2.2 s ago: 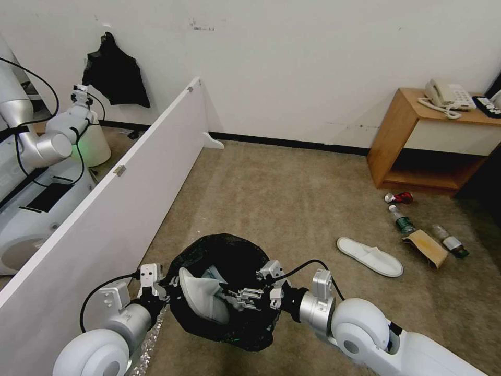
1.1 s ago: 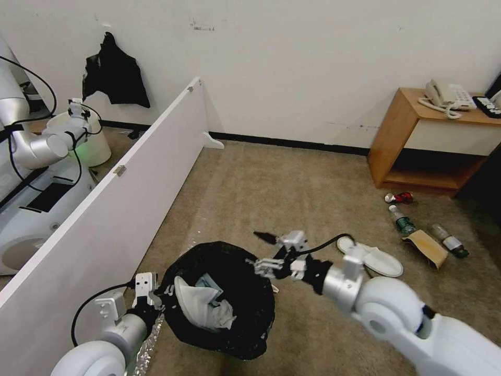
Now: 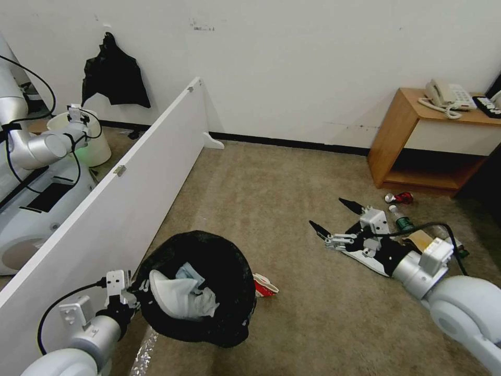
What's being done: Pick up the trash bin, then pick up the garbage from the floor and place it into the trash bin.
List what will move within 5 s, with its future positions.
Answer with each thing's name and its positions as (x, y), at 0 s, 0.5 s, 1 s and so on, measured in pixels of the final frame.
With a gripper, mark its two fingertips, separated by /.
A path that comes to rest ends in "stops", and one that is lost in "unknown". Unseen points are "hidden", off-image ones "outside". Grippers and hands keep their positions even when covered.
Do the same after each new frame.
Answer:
trash bin with black liner: (196, 289) (196, 306) (188, 298) (191, 285) (194, 278) (196, 278) (196, 277) (193, 276) (190, 277) (192, 274) (187, 272)
crumpled white tissue: (203, 303) (201, 321) (195, 312) (198, 298) (201, 289) (203, 290) (202, 288) (199, 288) (195, 290) (197, 288) (194, 285)
robot's left gripper: (155, 271)/(157, 271) (156, 290)/(157, 290) (146, 283)/(148, 282) (151, 269)/(152, 269) (154, 261)/(155, 261) (155, 262)/(156, 262) (155, 262)/(156, 262) (152, 262)/(154, 261) (147, 264)/(149, 263) (153, 264)/(155, 264) (147, 262)/(148, 262)
robot's right gripper: (341, 200)/(312, 222) (353, 209)/(320, 228) (359, 219)/(325, 237) (358, 228)/(325, 247) (359, 231)/(326, 250) (357, 233)/(324, 252) (356, 232)/(323, 252) (349, 227)/(318, 245) (331, 234)/(304, 249) (311, 247)/(287, 260) (288, 258)/(265, 270)

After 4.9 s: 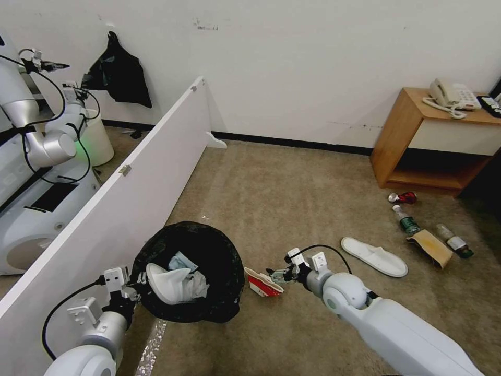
trash bin with black liner: (188, 272) (185, 270) (182, 269) (182, 269) (182, 269) (182, 269) (183, 269) (187, 271) (192, 273) (201, 277) (207, 280)
crushed red and white paper cup: (263, 284) (263, 284) (262, 284) (259, 283) (260, 284) (264, 284) (263, 282) (265, 279) (287, 263) (321, 242) (345, 219)
crumpled white tissue: (194, 285) (191, 284) (188, 282) (189, 283) (188, 283) (189, 283) (189, 283) (193, 284) (197, 285) (205, 288) (211, 290)
robot's left gripper: (149, 263)/(150, 262) (144, 261)/(145, 261) (140, 260)/(141, 260) (141, 260)/(143, 260) (141, 261)/(142, 261) (142, 261)/(143, 261) (142, 262)/(144, 261) (146, 262)/(147, 261) (154, 261)/(155, 261) (163, 258)/(164, 258) (169, 258)/(170, 258)
robot's right gripper: (290, 257)/(267, 269) (285, 262)/(263, 274) (267, 264)/(246, 277) (260, 273)/(239, 286) (266, 277)/(245, 289) (273, 280)/(253, 292) (268, 280)/(257, 286) (265, 281)/(264, 282) (284, 264)/(283, 265) (315, 246)/(314, 246) (348, 217)/(346, 217)

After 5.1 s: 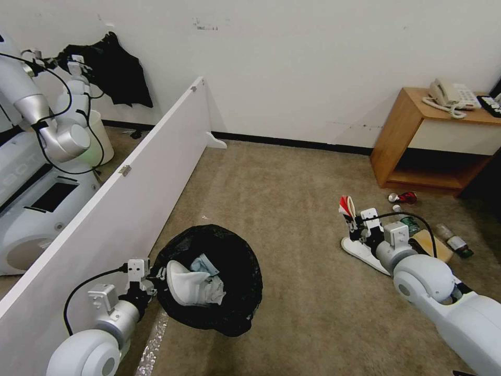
trash bin with black liner: (208, 280) (226, 294) (246, 292) (261, 283) (274, 265) (275, 255) (272, 253) stops
crushed red and white paper cup: (349, 215) (352, 187) (342, 171) (327, 168) (313, 179) (303, 196) (297, 209) (290, 222) (284, 233) (279, 241) (273, 249)
crumpled white tissue: (211, 291) (227, 304) (245, 302) (259, 294) (273, 277) (275, 268) (273, 265) (271, 263) (270, 262) stops
robot's left gripper: (171, 258)/(172, 258) (190, 268)/(191, 268) (211, 267)/(212, 267) (223, 259)/(225, 259) (239, 242)/(240, 242) (237, 234)/(238, 234) (235, 230)/(236, 230) (231, 229)/(232, 229) (227, 233)/(228, 233) (225, 235)/(226, 235) (231, 230)/(233, 230)
robot's right gripper: (347, 213)/(345, 214) (348, 189)/(347, 189) (339, 169)/(338, 170) (314, 167)/(313, 168) (300, 183)/(299, 184) (289, 200)/(288, 201) (280, 216)/(279, 217) (278, 229)/(277, 230) (278, 231)/(277, 232) (282, 225)/(270, 240) (286, 224)/(265, 251)

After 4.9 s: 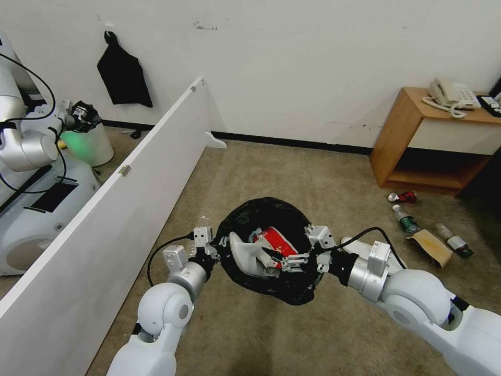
trash bin with black liner: (270, 251) (263, 257) (252, 258) (235, 250) (230, 247) (231, 246) (232, 248) (230, 255) stops
crushed red and white paper cup: (274, 248) (268, 256) (259, 257) (245, 249) (240, 245) (241, 244) (242, 245) (241, 251) stops
crumpled white tissue: (268, 262) (261, 269) (250, 270) (235, 263) (229, 260) (231, 258) (231, 258) (229, 264) stops
robot's left gripper: (231, 230)/(232, 230) (228, 230)/(229, 230) (212, 249)/(213, 249) (194, 236)/(195, 236) (191, 222)/(192, 222) (193, 221)/(194, 221) (193, 223)/(195, 223) (193, 230)/(194, 230) (192, 234)/(193, 234) stops
robot's right gripper: (286, 224)/(265, 249) (285, 226)/(264, 252) (311, 176)/(285, 204) (341, 166)/(311, 193) (375, 164)/(336, 184) (406, 185)/(362, 202) (440, 210)/(387, 222) (449, 219)/(393, 228) stops

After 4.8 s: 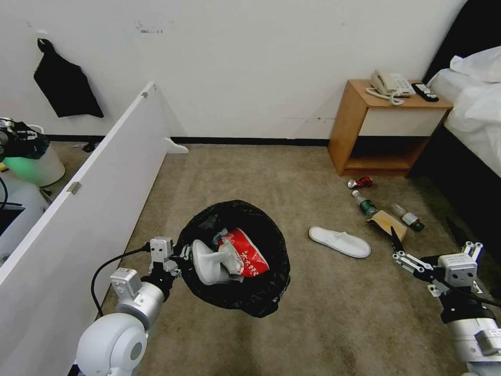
robot's right gripper: (449, 221)/(393, 230) (446, 224)/(391, 232) (443, 227)/(389, 234) stops

